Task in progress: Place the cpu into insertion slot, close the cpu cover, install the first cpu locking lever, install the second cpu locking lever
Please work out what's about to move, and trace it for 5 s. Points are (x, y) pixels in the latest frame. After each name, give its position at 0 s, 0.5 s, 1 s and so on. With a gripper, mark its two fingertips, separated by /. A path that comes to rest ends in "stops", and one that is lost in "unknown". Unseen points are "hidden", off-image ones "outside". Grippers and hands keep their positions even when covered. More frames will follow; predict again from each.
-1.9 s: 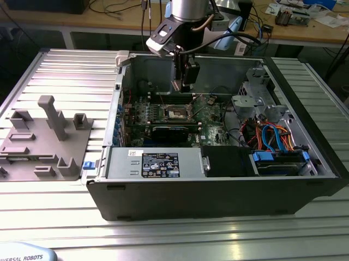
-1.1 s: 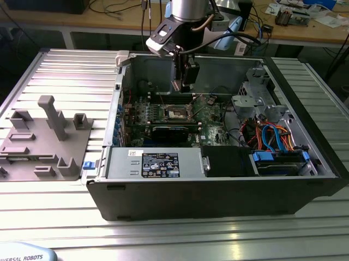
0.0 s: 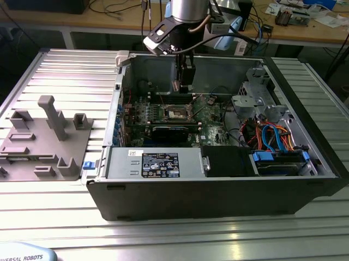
silver square CPU: (181, 86) (181, 87) (181, 88) (180, 90) (180, 91) (180, 93) (180, 94) (180, 95) (180, 98) (179, 100) (179, 102)
gripper: (183, 92)/(181, 81) (183, 93)/(181, 83) (182, 94)/(181, 84) (182, 95)/(181, 85) (182, 96)/(181, 86) (182, 98)/(180, 88) (182, 99)/(180, 89) (181, 100)/(180, 90) (181, 102)/(180, 92) (181, 104)/(180, 94) (181, 107)/(179, 97)

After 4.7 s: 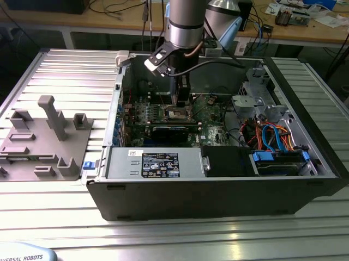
silver square CPU: (179, 101) (179, 103) (178, 106) (178, 109) (177, 111) stops
gripper: (181, 105)/(179, 95) (181, 108)/(179, 98) (178, 115)/(177, 105) stops

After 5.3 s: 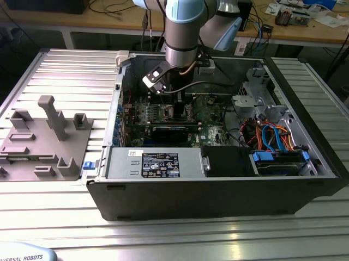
gripper: (177, 117)/(177, 106) (177, 117)/(177, 105) (178, 114)/(177, 103) (178, 113)/(178, 105) (179, 108)/(179, 108) (179, 106)/(179, 106) (179, 103)/(179, 103) (179, 101)/(179, 101) (180, 99)/(180, 99) (180, 96)/(180, 96) (180, 93)/(180, 93)

